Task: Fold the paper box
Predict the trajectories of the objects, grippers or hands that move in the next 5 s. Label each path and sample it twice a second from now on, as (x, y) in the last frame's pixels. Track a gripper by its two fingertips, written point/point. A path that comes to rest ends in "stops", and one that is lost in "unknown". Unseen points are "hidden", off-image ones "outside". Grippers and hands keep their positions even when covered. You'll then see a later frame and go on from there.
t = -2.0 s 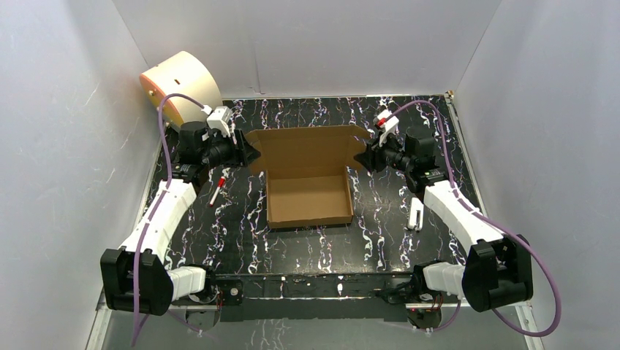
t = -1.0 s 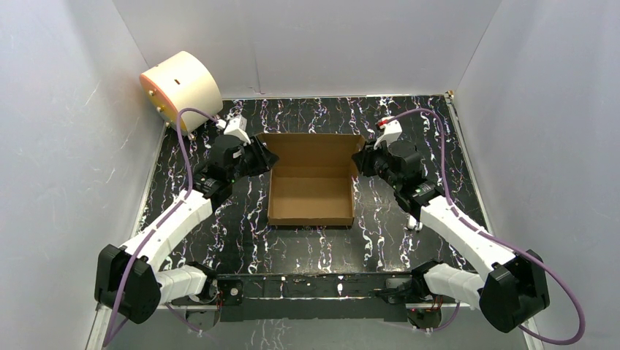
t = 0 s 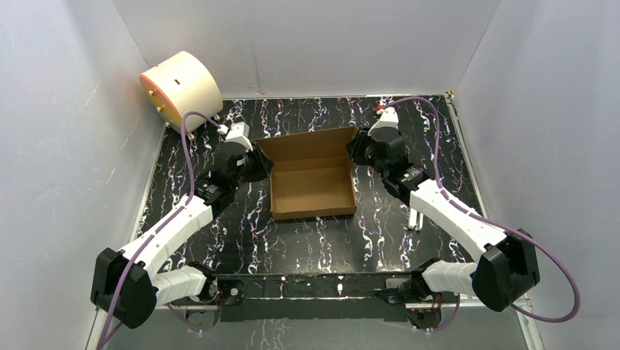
brown cardboard box: (310, 173) (310, 175) (310, 175) (309, 173) (308, 175) (309, 182) (308, 186) (307, 189) stops
robot's left gripper: (268, 164)/(273, 163) (265, 165)/(270, 164) (265, 164)/(269, 164) (267, 162)/(271, 161) (266, 165)/(271, 164) (266, 180)/(270, 179) (257, 199)/(267, 197) (238, 205)/(257, 199) (225, 167)/(250, 162) (254, 165)/(275, 163) (258, 198)/(275, 195)
robot's right gripper: (347, 145)/(353, 146) (349, 153)/(358, 152) (354, 156)/(355, 156) (348, 150)/(349, 150) (350, 156)/(351, 156) (349, 168)/(350, 168) (345, 193)/(352, 192) (353, 198)/(370, 193) (358, 158)/(380, 152) (340, 167)/(357, 162) (341, 196)/(356, 192)

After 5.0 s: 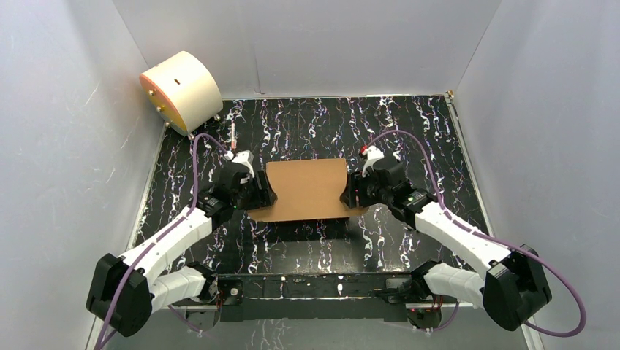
brown cardboard box: (307, 191) (308, 194) (307, 195) (307, 195) (307, 195) (308, 191) (308, 191) (307, 191) (297, 199) (294, 203) (304, 202)
robot's left gripper: (258, 199)/(275, 196) (260, 207)/(275, 203) (253, 205)/(272, 200) (236, 181)/(264, 178) (222, 182)/(251, 181) (220, 182)/(248, 180) (221, 183)/(248, 180) (220, 181)/(247, 179) (215, 178)/(243, 176) (202, 166)/(233, 166) (216, 174)/(244, 175)
robot's right gripper: (341, 196)/(356, 193) (341, 207)/(354, 204) (345, 204)/(361, 197) (326, 215)/(340, 196) (305, 240)/(311, 215) (309, 224)/(311, 203) (306, 212)/(307, 202) (307, 207)/(307, 207) (303, 204)/(303, 204) (302, 198)/(302, 198) (305, 184)/(306, 182)

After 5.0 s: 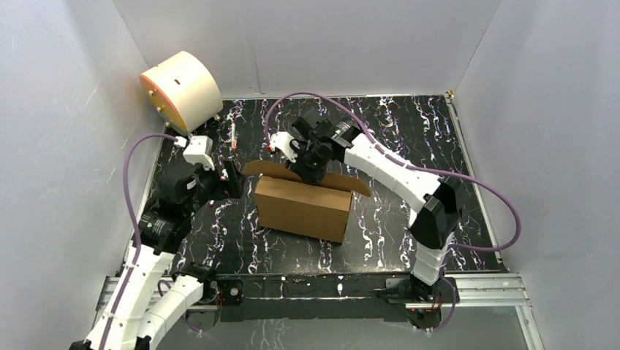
robot's left gripper: (217, 175)/(245, 175) (227, 173)/(255, 175) (233, 160)/(260, 165) (237, 165)/(264, 171) (242, 169)/(267, 175) (249, 172)/(272, 178) (235, 168)/(261, 176) (229, 169)/(255, 180) (231, 178)/(255, 191) (245, 186)/(256, 194) (254, 189)/(257, 190)
robot's right gripper: (305, 184)/(306, 181) (303, 181)/(307, 168) (332, 180)/(345, 163) (345, 199)/(359, 185) (354, 198)/(356, 196) (356, 193)/(356, 193) (354, 186)/(354, 186) stops

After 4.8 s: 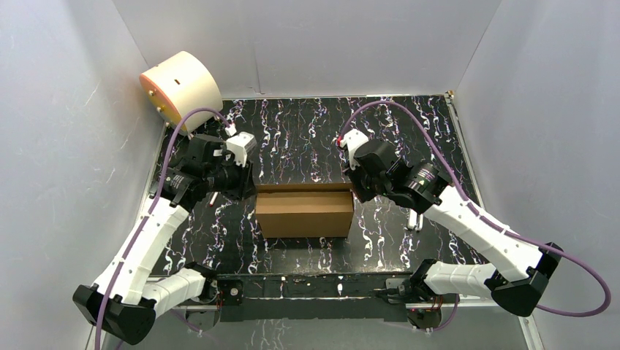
brown cardboard box: (304, 210) (305, 198) stops
robot's left gripper: (253, 190)/(257, 192) (256, 183)/(258, 183) (257, 179)/(260, 180) (258, 179)/(260, 179) (258, 178)/(260, 178) (258, 178)/(260, 178) (259, 177)/(261, 176) (258, 180)/(260, 180) (258, 181)/(260, 181) (258, 190)/(261, 190) (252, 202)/(265, 200)

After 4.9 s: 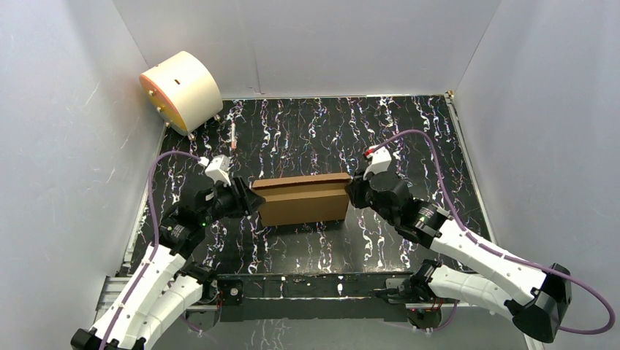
robot's left gripper: (254, 200)/(264, 199) (243, 192)/(263, 187) (244, 182)/(263, 173) (250, 183)/(262, 177) (253, 191)/(262, 186) (257, 191)/(263, 186) (258, 191)/(263, 186) (258, 190)/(264, 186) (261, 189)/(266, 185) (262, 189)/(265, 183) (259, 186)/(262, 181)
robot's right gripper: (346, 186)/(350, 185) (340, 191)/(361, 186) (340, 177)/(361, 177) (342, 176)/(358, 178) (341, 184)/(354, 186) (342, 188)/(354, 190) (342, 185)/(354, 186) (347, 181)/(356, 183) (352, 188)/(356, 188) (351, 188)/(355, 186) (347, 179)/(351, 177)

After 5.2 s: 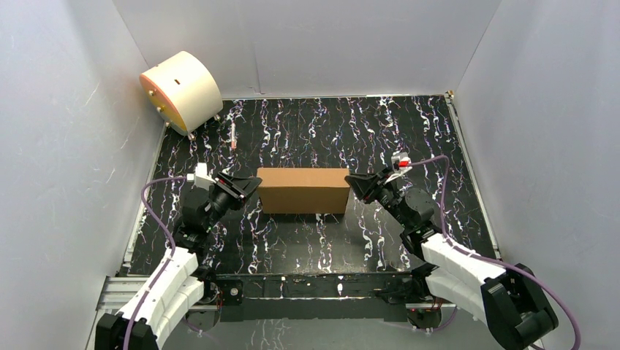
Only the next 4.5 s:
brown cardboard box: (303, 190) (302, 190) (301, 190) (301, 191) (302, 191) (306, 181) (310, 165) (311, 174) stops
robot's left gripper: (258, 186)/(260, 181) (243, 183)/(257, 175) (252, 154)/(274, 163) (297, 160)/(307, 183) (306, 175)/(309, 193) (311, 168)/(313, 188) (314, 164)/(317, 181) (315, 178)/(319, 201) (308, 176)/(323, 203) (257, 153)/(286, 162)
robot's right gripper: (346, 178)/(350, 176) (342, 180)/(356, 174) (362, 177)/(387, 166) (379, 187)/(406, 173) (378, 195)/(404, 180) (380, 195)/(407, 180) (383, 194)/(410, 180) (384, 194)/(412, 180) (386, 192)/(415, 180) (390, 190)/(419, 180)

